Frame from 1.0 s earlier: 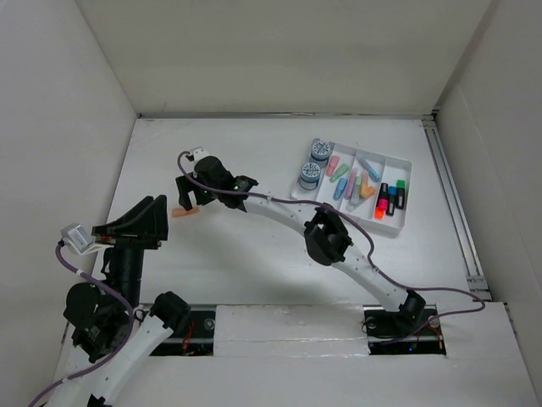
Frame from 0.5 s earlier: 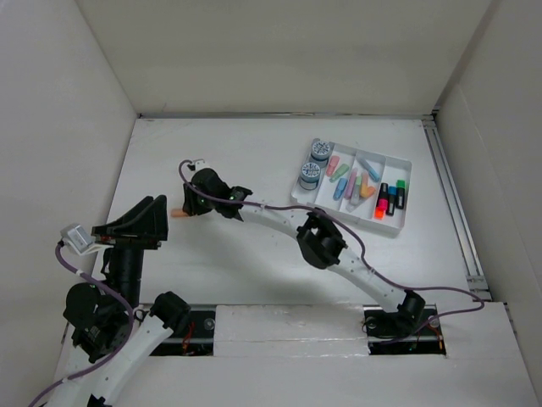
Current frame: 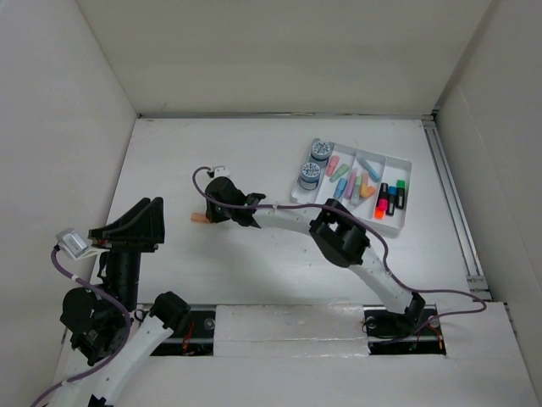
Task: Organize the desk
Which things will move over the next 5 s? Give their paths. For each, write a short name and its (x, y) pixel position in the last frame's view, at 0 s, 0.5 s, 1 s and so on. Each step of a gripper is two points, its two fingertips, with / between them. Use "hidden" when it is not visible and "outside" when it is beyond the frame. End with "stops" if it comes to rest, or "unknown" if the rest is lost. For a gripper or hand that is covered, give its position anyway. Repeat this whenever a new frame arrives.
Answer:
orange highlighter: (204, 219) (209, 220) (213, 220) hidden (227, 216) (311, 172) (329, 188) stops
robot's left gripper: (149, 195)/(158, 194) (149, 195)/(159, 194) (151, 195)/(161, 195) (151, 195)/(161, 195) (151, 195)/(161, 195) (153, 195)/(163, 195) (159, 193)/(170, 193) (169, 194)/(184, 198) (172, 194)/(189, 201) (175, 195)/(190, 202) (178, 194)/(193, 201)
robot's right gripper: (208, 213)/(212, 212) (203, 213)/(225, 207) (202, 219)/(221, 210) (217, 220)/(223, 217) (232, 223)/(238, 221) (312, 178)/(317, 180) (331, 176)/(344, 188) (308, 171)/(325, 179) (314, 205)/(324, 198) (309, 208)/(320, 200) (314, 208)/(326, 200)

